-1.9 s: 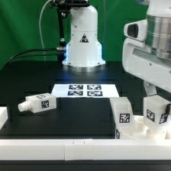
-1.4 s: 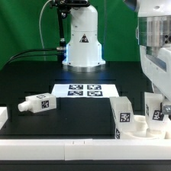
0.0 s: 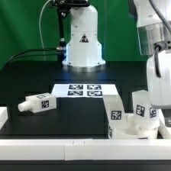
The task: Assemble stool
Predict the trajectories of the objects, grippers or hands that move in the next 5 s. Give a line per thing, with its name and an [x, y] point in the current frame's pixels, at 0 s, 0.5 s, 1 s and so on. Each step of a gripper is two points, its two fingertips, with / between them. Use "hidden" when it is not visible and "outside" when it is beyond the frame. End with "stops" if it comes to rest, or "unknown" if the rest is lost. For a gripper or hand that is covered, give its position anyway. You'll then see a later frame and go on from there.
white stool leg: [146, 112] [146, 112] [146, 112] [146, 112] [146, 112] [146, 112] [146, 112] [146, 112] [149, 112] [153, 113] [157, 115]
white stool leg: [115, 114] [115, 114] [115, 114] [115, 114] [115, 114] [115, 114] [115, 114] [115, 113] [117, 114] [121, 115] [123, 115]
round white stool seat: [133, 130] [133, 130] [133, 130] [133, 130] [133, 130] [133, 130] [133, 130] [132, 130] [135, 130] [139, 131] [140, 131]
gripper: outside outside [168, 90]/outside [157, 89]/outside [149, 89]/outside [148, 96]/outside [139, 105]/[167, 100] [138, 111]/[163, 106] [143, 109]/[160, 108] [144, 109]/[162, 111] [154, 108]/[165, 112]

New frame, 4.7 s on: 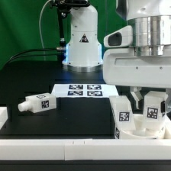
white stool leg: [155, 114] [158, 116] [159, 117] [160, 118] [160, 118] [159, 118] [158, 118] stops
gripper: [145, 109]/[162, 111] [156, 108]/[162, 112] [154, 107]/[164, 112] [147, 97]/outside [152, 96]/outside [146, 99]/outside [164, 110]/outside [163, 112]/outside [159, 115]/[169, 108] [146, 114]/[169, 109] [142, 112]/outside

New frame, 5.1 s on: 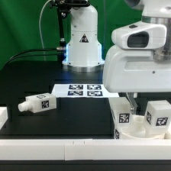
white stool leg: [158, 119] [157, 119] [155, 119] [153, 119] [152, 119] [152, 119] stops
gripper: [141, 112]/outside [144, 113]/[169, 113] [147, 112]/[166, 116] [145, 111]/[158, 117] [148, 109]/[149, 115] [154, 108]/[149, 114] [155, 107]/[150, 113] [151, 92]/[166, 100] [146, 89]/outside [138, 96]/outside [153, 97]/outside

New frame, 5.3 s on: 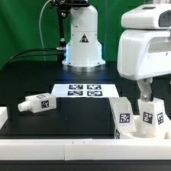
white stool leg: [153, 118] [155, 118] [157, 117] [158, 117] [158, 117] [159, 118] [160, 119] stops
white stool leg: [123, 117] [123, 117] [124, 117] [124, 117] [125, 118] [124, 118] [126, 118] stops
gripper: [150, 98]/[169, 92] [148, 118]/[169, 111] [151, 115]/[164, 113] [149, 113]/[168, 115] [151, 111]/[167, 116] [157, 112]/[163, 118] [165, 112]/[161, 118] [164, 112]/[160, 117] [166, 95]/outside [159, 93]/outside [142, 87]/[169, 92]

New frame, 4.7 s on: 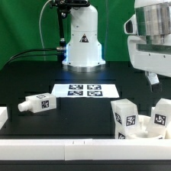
white stool leg: [38, 103] [38, 103] [38, 103] [38, 103] [38, 103] [38, 103] [38, 103] [38, 103] [38, 103] [43, 103] [51, 103]
gripper: [157, 92]/outside [141, 87]/[169, 92] [112, 89]/[139, 92] [98, 91]/[125, 94] [69, 89]/[97, 90] [44, 90]/[64, 94] [37, 90]/[55, 95] [24, 96]/[37, 103] [33, 102]/[44, 107] [34, 103]/[43, 106] [50, 102]/[56, 106]

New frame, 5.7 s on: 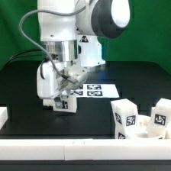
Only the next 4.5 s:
white stool leg: [62, 103] [63, 103] [67, 104] stops
gripper: [64, 103]/[60, 107] [67, 103]/[57, 106] [73, 105]/[61, 106] [76, 97]/[60, 101] [69, 93]/[65, 99] [61, 93]/[76, 96] [58, 94]/[81, 96] [66, 97]/[92, 95] [70, 99]/[94, 97] [64, 102]/[88, 99]

